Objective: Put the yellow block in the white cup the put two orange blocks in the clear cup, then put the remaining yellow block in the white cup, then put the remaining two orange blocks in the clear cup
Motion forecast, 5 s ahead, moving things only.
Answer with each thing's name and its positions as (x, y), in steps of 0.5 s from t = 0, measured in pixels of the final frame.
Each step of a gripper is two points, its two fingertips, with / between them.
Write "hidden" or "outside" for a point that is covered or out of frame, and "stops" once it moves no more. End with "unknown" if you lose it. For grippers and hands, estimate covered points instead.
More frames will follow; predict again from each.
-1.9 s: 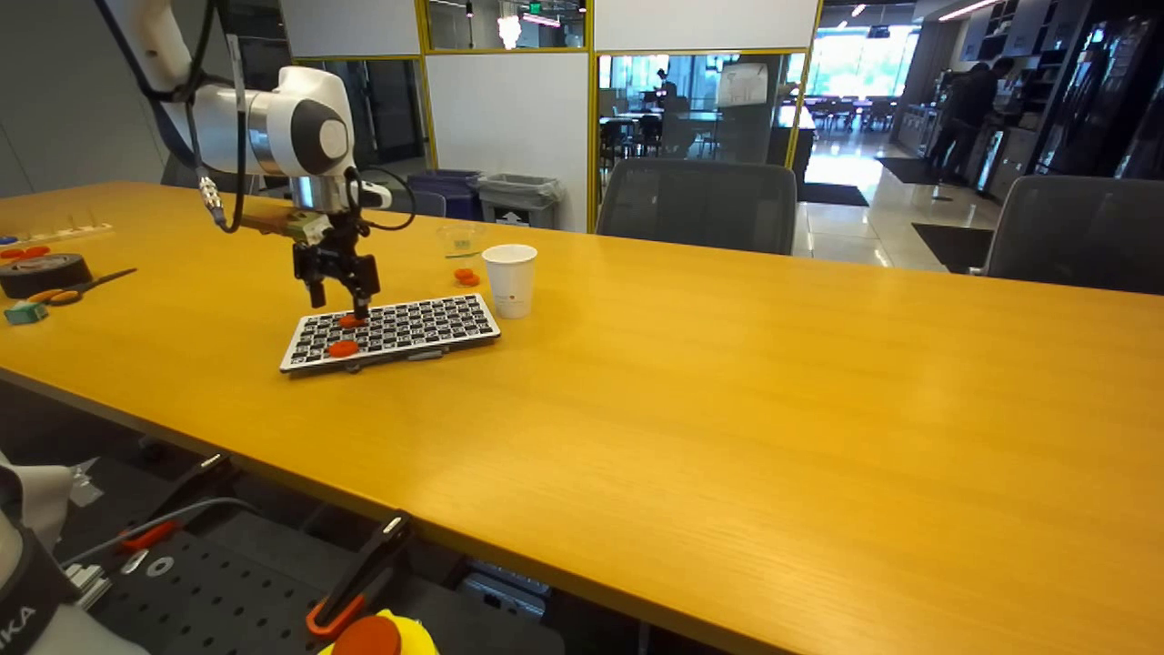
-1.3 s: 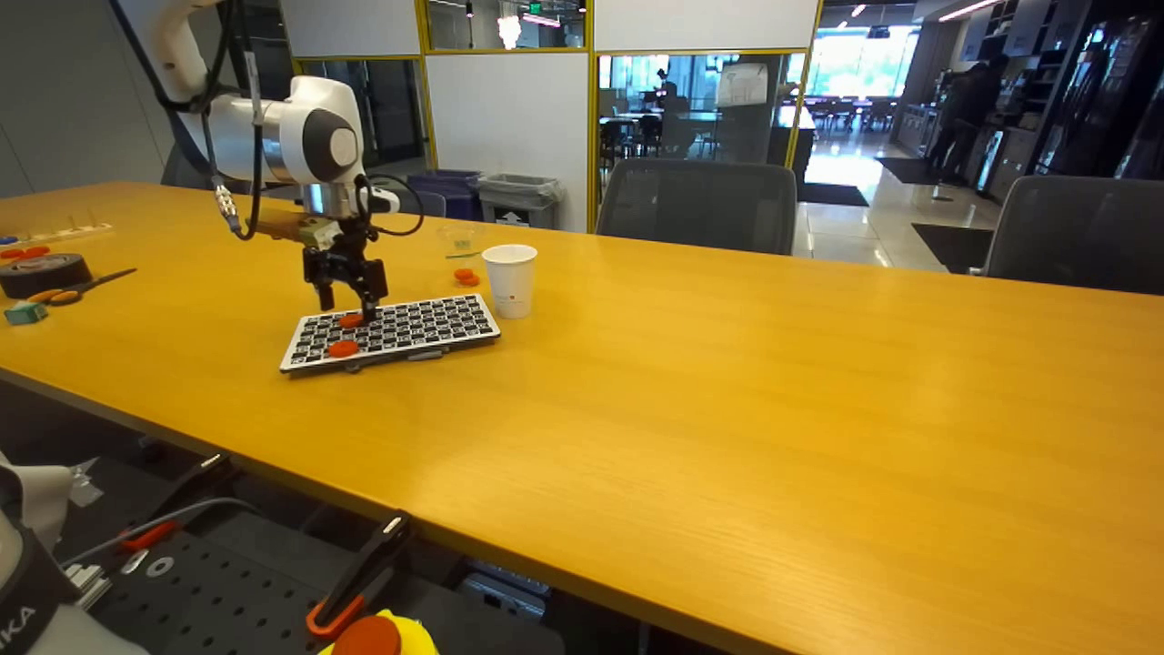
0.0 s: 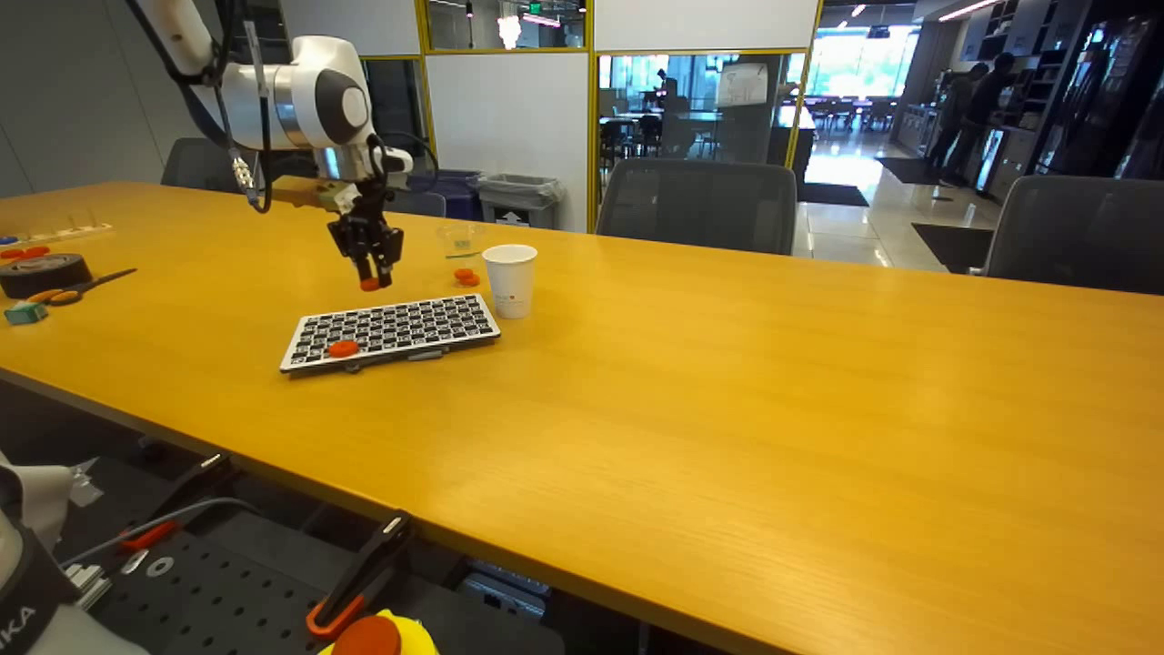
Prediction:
orange round block: (369, 284) (393, 235) (431, 218) (446, 220) (453, 226) (455, 244) (458, 262) (460, 277) stops
gripper: (386, 285)/(368, 282) (409, 233)/(392, 231) (447, 219)/(430, 217) (462, 220)/(445, 219) (468, 223)/(449, 222) (474, 221)/(438, 218) (459, 234)/(421, 230) (432, 264)/(392, 257) (393, 319)/(352, 308) (365, 342)/(324, 329) (357, 345)/(317, 331)

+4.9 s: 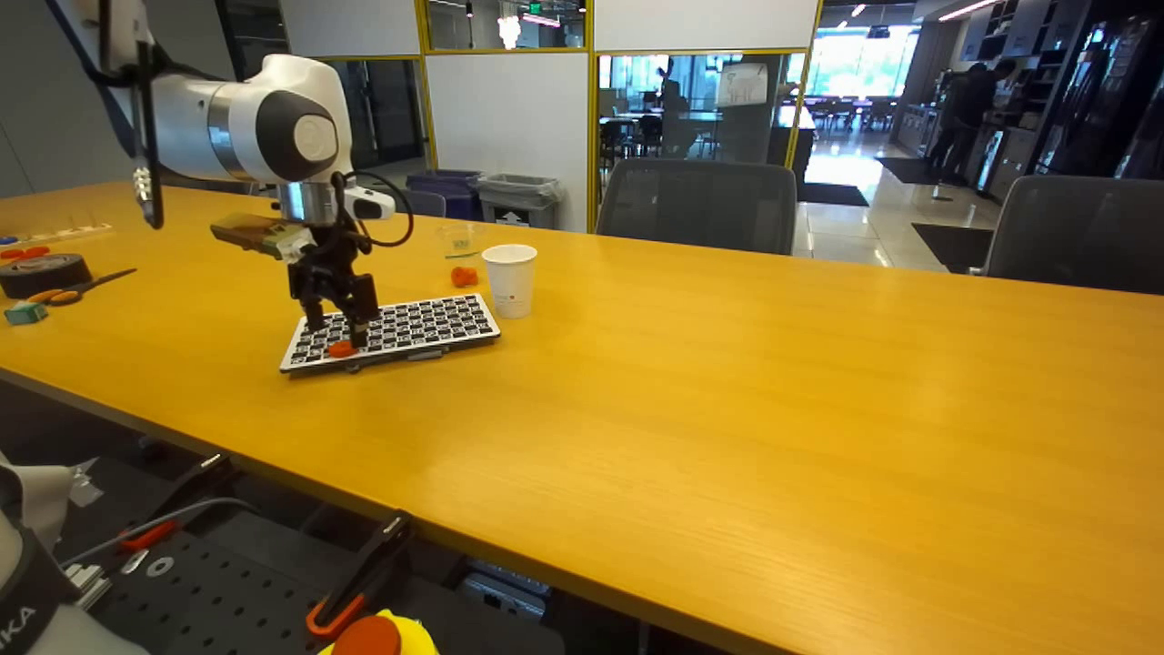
orange round block: (342, 348) (342, 348) (342, 348) (343, 348) (345, 351) (346, 349) (366, 302) (388, 242) (408, 222) (425, 213) (446, 215)
gripper: (358, 345)/(318, 330) (357, 347)/(317, 332) (358, 351)/(318, 336) (357, 356)/(321, 342) (356, 359)/(338, 351) (356, 357)/(339, 350) (377, 308)/(359, 304) (400, 245)/(382, 243) (421, 226)/(403, 224) (437, 217)/(419, 216) (458, 217)/(439, 217)

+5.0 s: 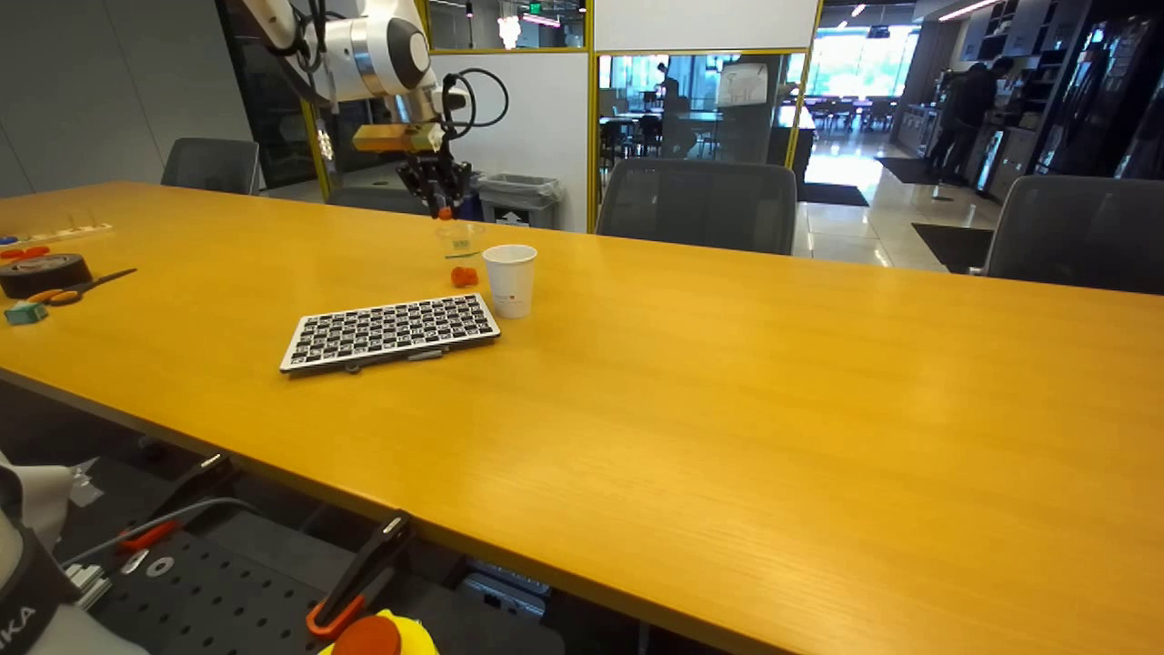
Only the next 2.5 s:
orange round block: (446, 215) (464, 259) (467, 273) stops
gripper: (458, 217)/(439, 217) (470, 221)/(445, 221) (478, 216)/(437, 217) (463, 215)/(418, 216) (439, 225)/(384, 222) (408, 231)/(342, 226)

